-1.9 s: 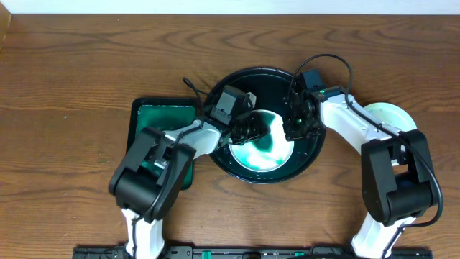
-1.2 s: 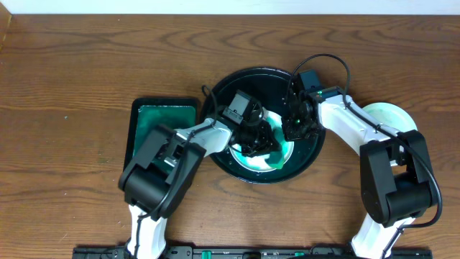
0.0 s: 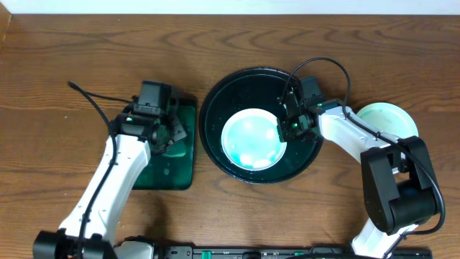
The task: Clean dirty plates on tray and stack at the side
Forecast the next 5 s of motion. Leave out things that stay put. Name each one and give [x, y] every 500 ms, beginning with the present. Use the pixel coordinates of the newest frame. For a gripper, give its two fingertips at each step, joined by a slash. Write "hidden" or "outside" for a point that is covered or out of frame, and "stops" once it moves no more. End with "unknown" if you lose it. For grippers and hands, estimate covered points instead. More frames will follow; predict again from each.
white plate: [254, 139] [254, 139] [254, 139] [254, 139] [255, 141] [255, 141] [252, 139] [252, 116] [250, 93] [257, 86] [266, 83]
green sponge: [175, 141] [167, 152] [162, 159] stops
robot's left gripper: [172, 133]/[174, 132] [153, 157]/[174, 146] [143, 152]/[169, 139] [142, 157]/[168, 143] stops
robot's right gripper: [281, 133]/[281, 133] [292, 121]/[292, 121] [285, 121]/[297, 118] [281, 132]/[281, 132] [289, 94]/[289, 94] [280, 127]/[291, 125] [275, 131]/[275, 131] [285, 100]/[285, 100] [280, 88]/[280, 88] [286, 83]/[286, 83] [287, 82]/[287, 82]

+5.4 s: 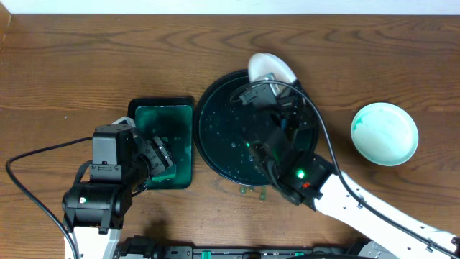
white plate: [273, 81] [327, 107] [382, 134] [394, 138] stops
robot's left gripper: [143, 157]/[169, 144] [143, 157]/[169, 144] [143, 157]/[169, 144] [143, 157]/[169, 144] [143, 157]/[169, 144] [143, 157]/[169, 144] [143, 157]/[169, 143] [143, 157]/[169, 143] [141, 157]/[167, 144] [124, 144]/[155, 140] [139, 148]/[168, 148]
robot's right gripper: [298, 84]/[298, 84] [325, 96]/[325, 96] [424, 146]/[425, 147] [385, 117]/[399, 127] [346, 127]/[380, 125] [321, 150]/[360, 126] [315, 167]/[351, 150] [316, 158]/[353, 142] stops

